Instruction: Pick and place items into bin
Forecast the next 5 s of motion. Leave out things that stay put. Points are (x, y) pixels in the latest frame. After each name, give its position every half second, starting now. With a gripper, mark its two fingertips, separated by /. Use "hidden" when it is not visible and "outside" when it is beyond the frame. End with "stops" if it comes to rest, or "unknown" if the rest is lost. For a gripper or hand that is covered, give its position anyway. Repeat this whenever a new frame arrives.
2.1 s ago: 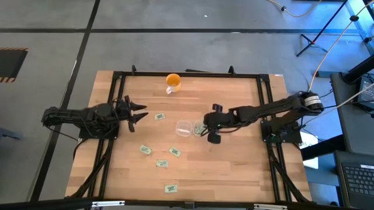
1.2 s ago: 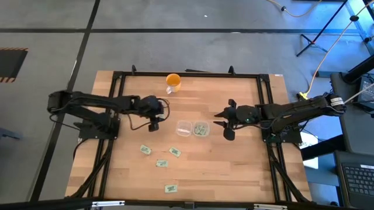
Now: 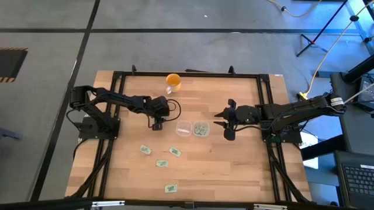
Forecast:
robot's left gripper: (165, 115)/(165, 120) (162, 113)/(162, 117) (161, 115)/(161, 118) (161, 116)/(161, 118) (161, 118)/(161, 118) (163, 118)/(163, 118) (176, 122)/(176, 122) (183, 128)/(183, 128) (187, 130)/(187, 130) stops
robot's right gripper: (214, 122)/(215, 117) (214, 122)/(215, 117) (214, 122)/(215, 117) (215, 123)/(216, 117) (215, 123)/(216, 117) (215, 123)/(216, 117) (216, 125)/(217, 119) (219, 118)/(220, 112) (229, 116)/(230, 111) stops

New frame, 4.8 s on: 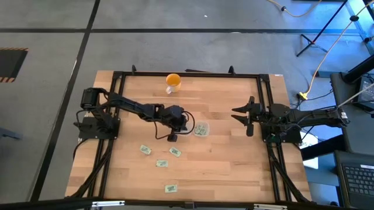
small green packet: (175, 152) (175, 152) (175, 152) (175, 152) (175, 152) (176, 152) (177, 142) (177, 133) (180, 127) (185, 128) (184, 129)
robot's left gripper: (187, 129)/(187, 129) (187, 127)/(187, 130) (177, 145)/(175, 148) (174, 147)/(173, 150) (172, 148)/(171, 151) (172, 148)/(171, 151) (171, 149)/(171, 150) (172, 144)/(171, 144) (180, 126)/(180, 126) stops

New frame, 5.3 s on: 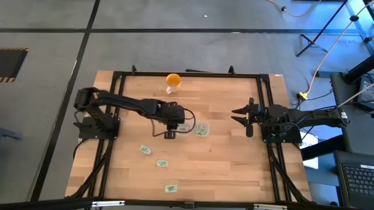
robot's left gripper: (179, 122)/(179, 125) (159, 138)/(159, 141) (145, 143)/(146, 146) (144, 143)/(145, 145) (142, 143)/(143, 146) (143, 144)/(145, 147) (146, 145)/(147, 148) (144, 146)/(145, 149) (144, 147)/(145, 149) (144, 147)/(144, 147) (147, 146)/(147, 146)

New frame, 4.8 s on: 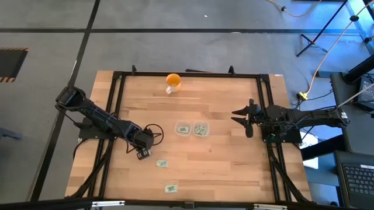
small green packet: (146, 152) (153, 148) (174, 132) (181, 127) (182, 127) stops
small green packet: (162, 163) (162, 163) (162, 163) (162, 163) (162, 163) (162, 163) (162, 163) (162, 163) (162, 163) (163, 165) (169, 152)
robot's left gripper: (145, 147)/(145, 147) (150, 144)/(150, 144) (171, 127)/(171, 127) (177, 122)/(177, 122) (178, 125)/(178, 125) (180, 124)/(180, 125) (171, 144)/(170, 147) (170, 156)/(168, 159) (169, 160)/(168, 163) stops

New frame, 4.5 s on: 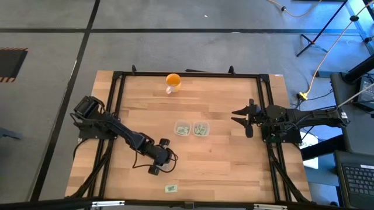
small green packet: (163, 165) (169, 152) (175, 140) (182, 127) stops
robot's left gripper: (167, 160)/(166, 162) (167, 161)/(167, 162) (173, 148)/(173, 148) (184, 124)/(184, 124) (185, 124)/(185, 124) (185, 125)/(185, 127) (182, 138)/(181, 141) (179, 164)/(176, 169) (179, 180)/(176, 185) (180, 183)/(177, 188) (176, 183)/(174, 187)

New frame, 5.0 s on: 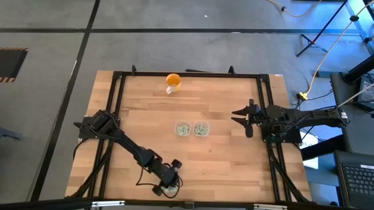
small green packet: (171, 188) (171, 181) (171, 174) (171, 167) (181, 133) stops
robot's left gripper: (176, 183)/(174, 187) (175, 185)/(173, 187) (173, 186)/(173, 186) (177, 167)/(177, 167) (187, 127)/(187, 127) (184, 123)/(184, 123) (184, 124)/(184, 124) (185, 127)/(185, 127) (186, 121)/(186, 124) (166, 103)/(167, 106) (152, 100)/(153, 103)
robot's right gripper: (231, 118)/(232, 113) (231, 118)/(232, 113) (231, 118)/(232, 113) (231, 117)/(232, 112) (231, 117)/(232, 112) (231, 117)/(232, 112) (231, 117)/(232, 112) (231, 117)/(232, 112) (231, 117)/(232, 112) (240, 113)/(241, 108) (240, 112)/(242, 106)

